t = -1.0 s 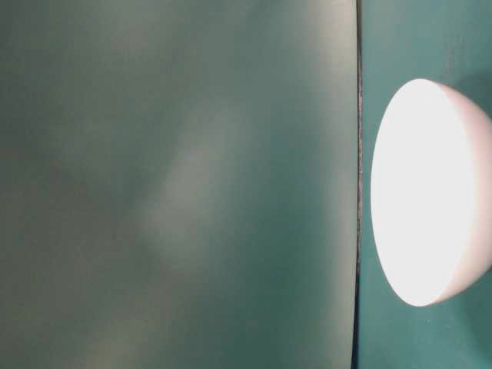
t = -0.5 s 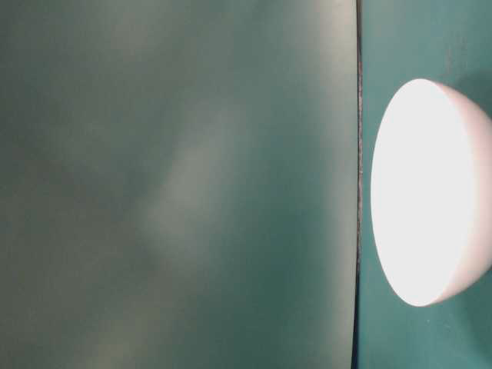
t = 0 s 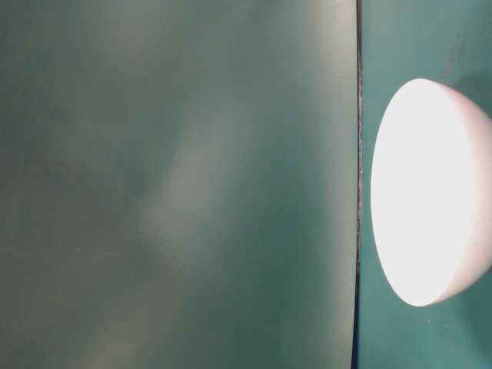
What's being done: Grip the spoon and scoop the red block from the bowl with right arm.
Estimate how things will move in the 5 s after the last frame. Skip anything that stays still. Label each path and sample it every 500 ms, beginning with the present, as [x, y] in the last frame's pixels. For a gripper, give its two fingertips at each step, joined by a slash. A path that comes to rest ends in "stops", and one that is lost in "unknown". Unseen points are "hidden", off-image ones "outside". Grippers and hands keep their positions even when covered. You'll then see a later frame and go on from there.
pinkish-red plastic spoon: hidden hidden hidden hidden hidden [341, 70] [366, 104] [391, 110] [413, 116] [417, 151] [417, 154]
small red block: hidden hidden hidden hidden hidden hidden hidden hidden hidden [460, 236] [455, 227]
robot's right gripper: outside outside outside outside outside outside [251, 92]/[281, 86] [332, 93]/[337, 82] [374, 100]/[371, 92] [382, 149]/[377, 139] [384, 141]/[377, 132]

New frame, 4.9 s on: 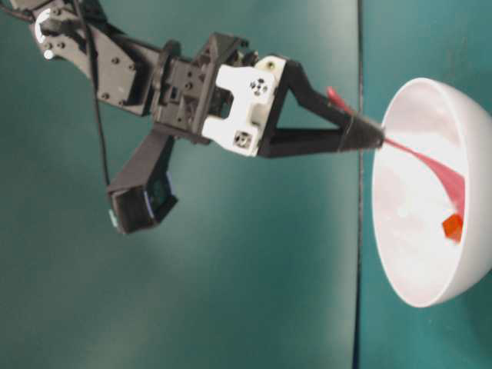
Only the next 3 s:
pinkish-red plastic spoon: [417, 156] [417, 139] [398, 192] [395, 178] [324, 159] [215, 148] [167, 148]
small red block: [455, 228] [452, 217] [427, 258] [423, 248] [337, 228] [222, 215] [175, 215]
robot's right gripper: [381, 149]/[374, 139] [377, 132]/[371, 122] [354, 178]/[351, 163] [358, 168]/[354, 154] [315, 116]/[316, 111] [122, 95]/[146, 99] [111, 98]/[136, 102]

